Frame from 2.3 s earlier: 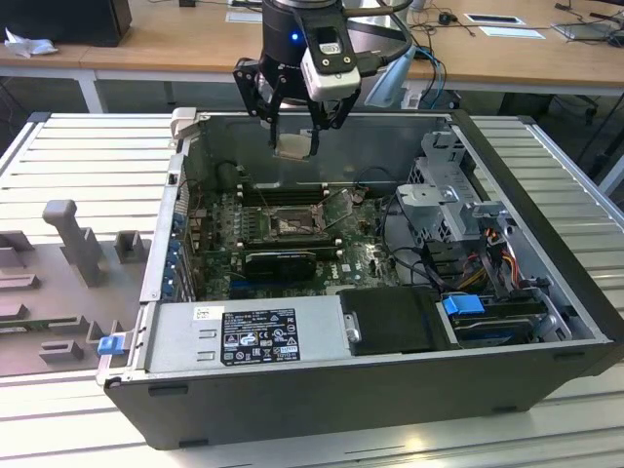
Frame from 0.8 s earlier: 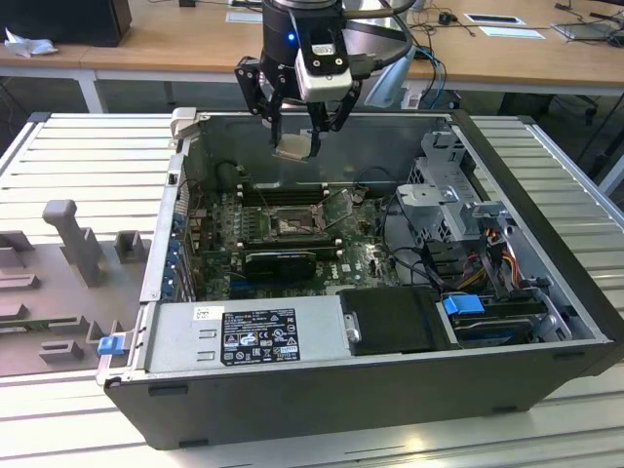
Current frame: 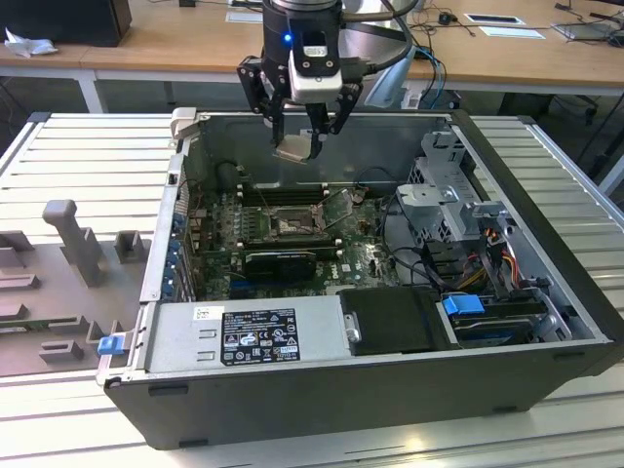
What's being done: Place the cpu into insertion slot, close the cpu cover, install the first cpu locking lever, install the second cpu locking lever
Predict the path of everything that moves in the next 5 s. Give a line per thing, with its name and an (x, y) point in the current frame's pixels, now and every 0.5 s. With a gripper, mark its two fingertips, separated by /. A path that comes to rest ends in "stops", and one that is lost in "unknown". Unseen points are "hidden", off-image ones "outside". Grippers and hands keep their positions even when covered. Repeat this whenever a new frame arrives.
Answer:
gripper: (313, 155)/(282, 146) (314, 156)/(283, 146) (314, 157)/(284, 146) (314, 158)/(285, 145) (314, 158)/(286, 145) (314, 159)/(287, 145) (314, 161)/(289, 146) (314, 165)/(290, 149) stops

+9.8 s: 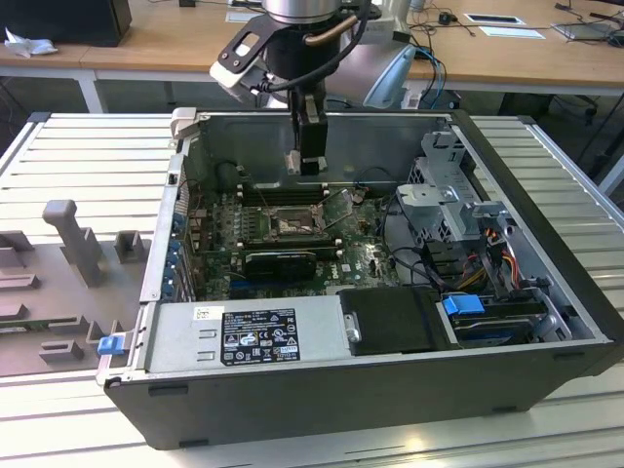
silver CPU chip: (306, 161) (305, 168) (304, 174) (303, 178) (302, 183) (302, 186) (302, 189) (301, 192) (301, 196) stops
gripper: (309, 175)/(304, 154) (307, 182)/(303, 161) (305, 188)/(302, 167) (305, 193)/(301, 172) (304, 197)/(300, 176) (304, 200)/(300, 178) (304, 203)/(300, 182) (303, 206)/(300, 185) (303, 210)/(300, 188) stops

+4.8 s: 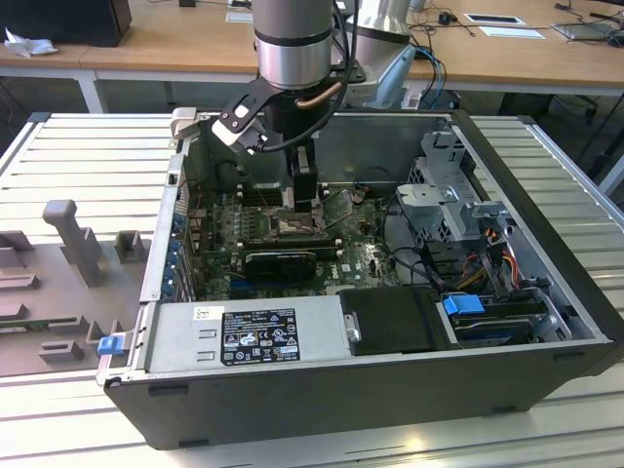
silver CPU chip: (300, 198) (300, 200) (300, 203) (299, 206) (299, 209) (299, 210) (299, 211) (298, 212) (296, 214) stops
gripper: (303, 212)/(299, 191) (302, 214)/(299, 193) (302, 217)/(299, 196) (302, 219)/(299, 198) (301, 223)/(298, 202) (301, 224)/(298, 203) (300, 223)/(297, 203) (300, 224)/(297, 204) (297, 227)/(294, 207) stops

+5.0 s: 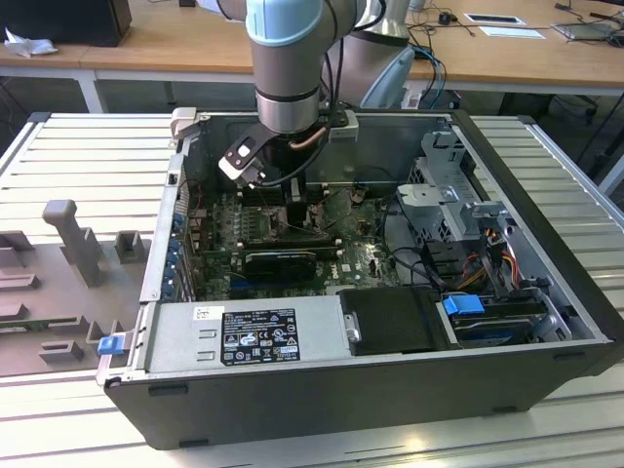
gripper: (296, 230)/(293, 211) (296, 231)/(293, 212) (296, 233)/(293, 214) (296, 234)/(293, 214) (296, 234)/(293, 211) (296, 230)/(293, 208) (295, 222)/(294, 214) (295, 216)/(295, 216) (295, 214)/(295, 214) stops

